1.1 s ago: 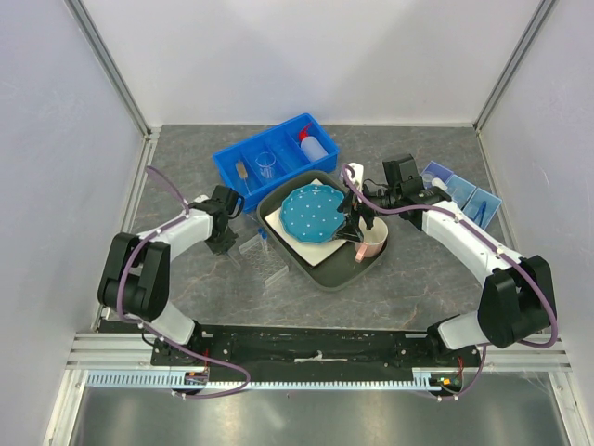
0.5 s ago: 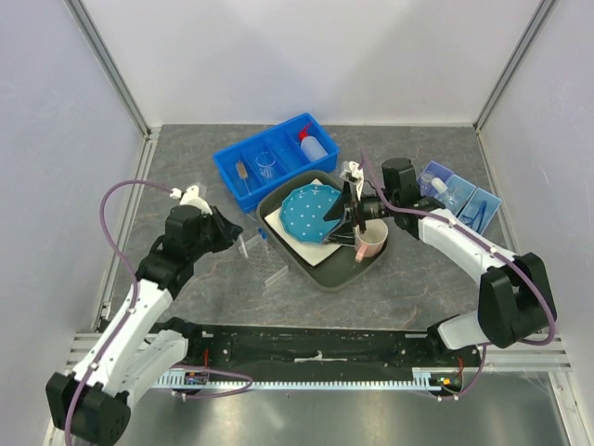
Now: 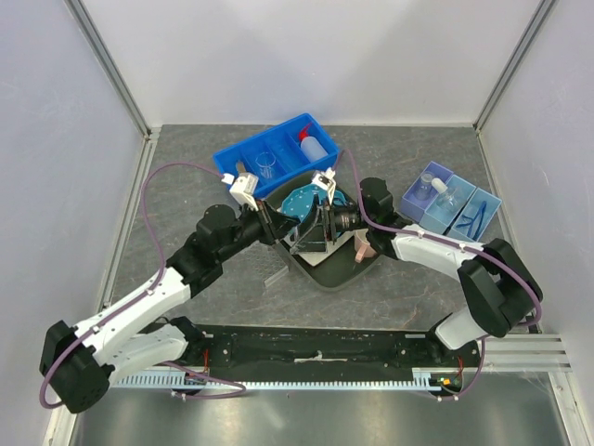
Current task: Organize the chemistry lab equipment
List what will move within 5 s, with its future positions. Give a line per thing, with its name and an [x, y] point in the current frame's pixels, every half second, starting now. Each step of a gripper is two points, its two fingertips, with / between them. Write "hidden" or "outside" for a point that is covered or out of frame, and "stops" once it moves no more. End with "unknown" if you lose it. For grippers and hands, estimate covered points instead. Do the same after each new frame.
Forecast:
clear test tube with blue cap: [292, 234] [290, 234] [291, 232] [292, 236] [295, 245] [292, 248] [265, 243] [257, 240] stops
robot's left gripper: [296, 218]/[298, 218] [292, 205]/[294, 205] [276, 209]/[295, 211] [288, 224]/[302, 226] [297, 236]/[304, 237] [295, 239]/[296, 239] [263, 237]/[264, 237] [251, 229]/[251, 229] [255, 230]/[255, 230] [256, 230]/[256, 230] [249, 232]/[261, 233]
robot's right gripper: [290, 250]/[290, 238] [288, 241]/[288, 240] [291, 251]/[291, 249] [299, 262]/[298, 259] [300, 263]/[300, 261] [301, 266]/[300, 256] [310, 260]/[312, 235] [312, 257]/[315, 232] stops

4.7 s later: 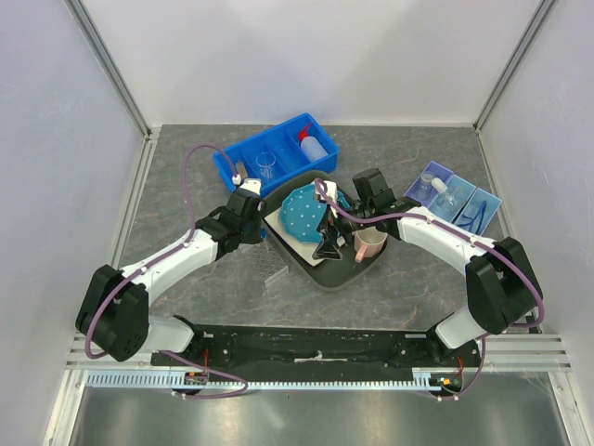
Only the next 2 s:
robot's left gripper: [253, 232]/[259, 232] [241, 226]/[259, 227] [198, 184]/[230, 182] [183, 178]/[218, 180] [181, 185]/[215, 187]
robot's right gripper: [314, 255]/[317, 231] [317, 252]/[321, 228] [362, 160]/[389, 139] [425, 125]/[468, 121] [428, 131]/[470, 129]

